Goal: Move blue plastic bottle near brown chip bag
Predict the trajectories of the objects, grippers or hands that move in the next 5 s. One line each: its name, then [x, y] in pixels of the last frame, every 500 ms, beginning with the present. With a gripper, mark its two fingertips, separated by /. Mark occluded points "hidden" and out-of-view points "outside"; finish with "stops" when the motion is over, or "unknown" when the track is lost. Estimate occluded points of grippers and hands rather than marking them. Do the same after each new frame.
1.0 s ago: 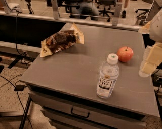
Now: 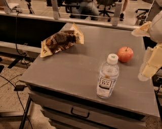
clear plastic tea bottle: [108, 77] [108, 77] [108, 77] [108, 77] [108, 77] [107, 75] [103, 70] [103, 69] [103, 65] [103, 46] [103, 28]
robot gripper: [132, 34]/[142, 79] [125, 36]/[138, 83] [122, 36]/[135, 83] [111, 41]/[126, 85] [106, 46]/[119, 85] [103, 52]/[114, 81] [103, 57]/[108, 74] [102, 57]/[106, 73] [102, 52]/[106, 69] [103, 34]/[106, 50] [103, 17]/[105, 31]

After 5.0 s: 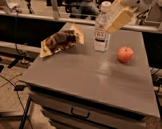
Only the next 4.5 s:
clear plastic tea bottle: [103, 28] [101, 27] [99, 28] [97, 30] [94, 33] [93, 35] [93, 38] [92, 39] [92, 41] [92, 41]
robot gripper: [103, 17]/[105, 31] [101, 16]/[103, 30] [99, 18]/[101, 31] [97, 20]/[99, 33] [94, 22]/[96, 34] [93, 25]/[95, 36] [93, 27]/[95, 38] [93, 29]/[94, 40] [92, 26]/[95, 44] [98, 22]/[99, 45]

